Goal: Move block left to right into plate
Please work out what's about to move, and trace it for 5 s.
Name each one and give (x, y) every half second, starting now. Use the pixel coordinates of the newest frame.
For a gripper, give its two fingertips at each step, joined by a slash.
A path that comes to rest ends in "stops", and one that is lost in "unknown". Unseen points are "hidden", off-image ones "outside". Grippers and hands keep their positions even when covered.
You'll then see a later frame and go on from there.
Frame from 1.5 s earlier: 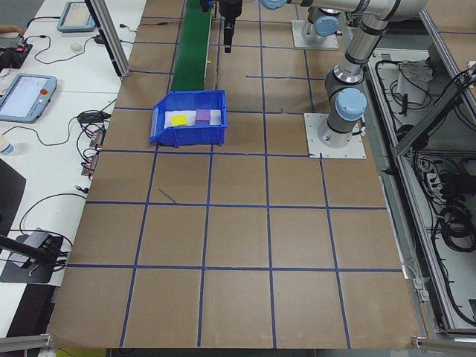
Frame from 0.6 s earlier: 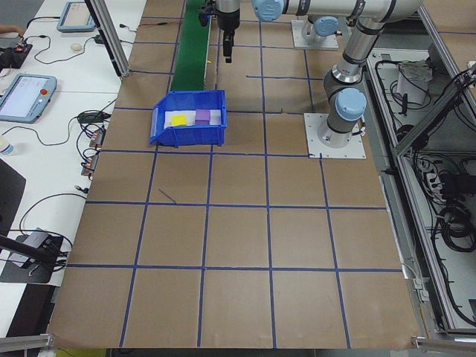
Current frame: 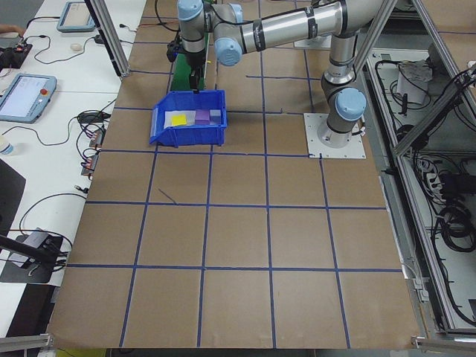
purple block: (202, 118) (202, 118) (202, 118) (201, 111) (198, 96) (195, 81) (190, 70) (190, 70) (189, 71) (189, 71) hidden
right gripper: (196, 93)/(193, 85) (198, 105)/(196, 97) (200, 117)/(199, 109) (200, 116)/(199, 109) (198, 99)/(197, 92) (195, 84)/(194, 77) (191, 73)/(189, 67) (186, 81)/(184, 74) (181, 89)/(180, 82) (176, 97)/(175, 89) (178, 121)/(176, 113)
left gripper: outside outside outside outside outside outside outside outside outside (197, 22)/(204, 19) (193, 31)/(201, 29)

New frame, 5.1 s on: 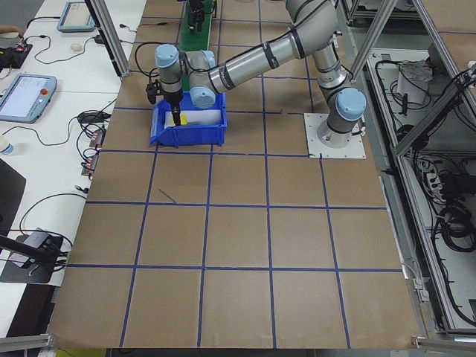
yellow block: (178, 122) (177, 116) (176, 109) (179, 96) (188, 74) (189, 72) (189, 76) (188, 79) (189, 75) (190, 70) (190, 65)
right gripper: (178, 125)/(176, 117) (177, 119)/(176, 111) (177, 113)/(175, 105) (180, 99)/(179, 92) (188, 76)/(187, 70) (189, 75)/(188, 69) (188, 80)/(188, 73) (189, 79)/(189, 72) (195, 63)/(195, 55) (212, 57)/(212, 50) (229, 52)/(230, 45)

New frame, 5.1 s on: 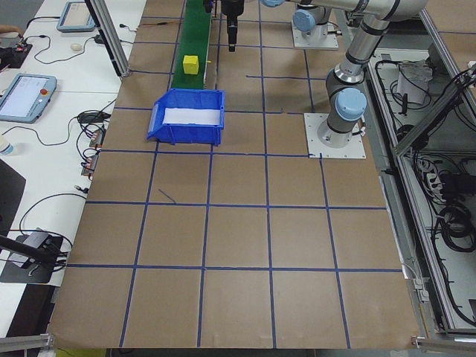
yellow block: (190, 65) (191, 60) (192, 56) (192, 52) (193, 48) (194, 44) (194, 40) (195, 36) (195, 32) (198, 24) (202, 13)
left gripper: outside outside outside outside outside (199, 14)/(203, 10) (197, 19)/(201, 15) (194, 26)/(199, 21) (195, 28)/(199, 23) (197, 23)/(201, 19) (202, 14)/(204, 9)

